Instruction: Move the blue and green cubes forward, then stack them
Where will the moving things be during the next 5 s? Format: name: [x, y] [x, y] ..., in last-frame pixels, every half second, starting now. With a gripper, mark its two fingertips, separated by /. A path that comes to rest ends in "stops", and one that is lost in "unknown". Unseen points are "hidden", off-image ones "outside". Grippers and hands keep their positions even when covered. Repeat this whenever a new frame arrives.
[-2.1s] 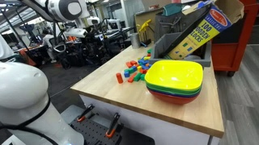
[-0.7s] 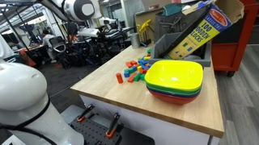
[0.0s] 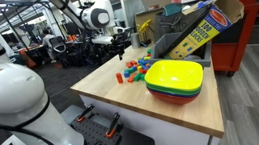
blue cube: [127, 75] [127, 75] [127, 75] [127, 75] [127, 75] [127, 74] [127, 74] [125, 74] [119, 73] [112, 70] [109, 68]
green cube: [127, 72] [127, 72] [127, 72] [127, 72] [127, 72] [127, 72] [127, 71] [126, 71] [120, 71] [114, 68] [111, 66]
gripper: [121, 59]/[111, 58] [125, 66]/[115, 64] [129, 69]/[118, 68] [130, 72]/[118, 72] [132, 72]/[120, 73] [132, 73]/[125, 73] [131, 73]/[126, 74] [129, 74]/[124, 74] [122, 73]/[118, 73] [115, 70]/[111, 70] [113, 66]/[109, 66]

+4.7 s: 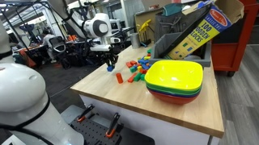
gripper: [114, 68]/[110, 68] [112, 66]/[109, 66] [111, 69]/[108, 69] [113, 69]/[107, 68] [114, 67]/[107, 65] [111, 67]/[103, 65] [114, 67]/[105, 66] [119, 66]/[110, 66] [121, 65]/[111, 65] [117, 65]/[108, 64] [115, 68]/[106, 67]

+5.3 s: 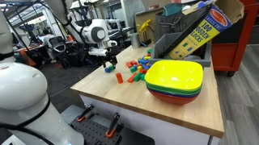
blue cube: [108, 70] [108, 70] [108, 70] [108, 70] [108, 70] [108, 70] [108, 70] [108, 70] [107, 68] [108, 64] [109, 61]
gripper: [114, 69]/[106, 67] [116, 67]/[107, 67] [118, 68]/[109, 67] [119, 68]/[111, 68] [119, 68]/[111, 67] [113, 69]/[105, 67] [112, 71]/[104, 69] [111, 72]/[106, 71] [110, 70]/[107, 70] [110, 66]/[107, 66] [112, 63]/[108, 63]

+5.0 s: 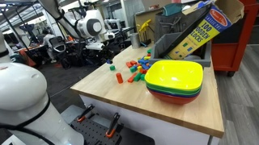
gripper: [112, 63]/[108, 63] [112, 63]/[109, 63] [112, 65]/[109, 65] [113, 66]/[109, 65] [113, 66]/[110, 65] [113, 65]/[110, 65] [114, 65]/[110, 65] [114, 66]/[110, 65] [115, 66]/[109, 65] [116, 65]/[107, 64] [117, 60]/[108, 60]

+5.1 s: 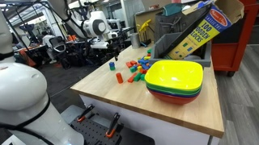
gripper: [117, 60]/[109, 60] [116, 61]/[113, 60] [117, 60]/[117, 60] [117, 61]/[117, 61] [116, 61]/[116, 61] [116, 62]/[116, 62] stops

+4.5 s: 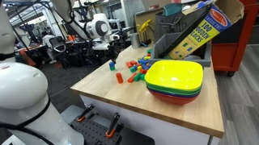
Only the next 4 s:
gripper: [115, 64]/[115, 64] [115, 64]/[115, 64] [115, 62]/[115, 62] [117, 58]/[117, 58] [119, 55]/[119, 55] [119, 53]/[116, 53] [120, 49]/[112, 48] [117, 45]/[108, 44] [113, 40]/[104, 40]

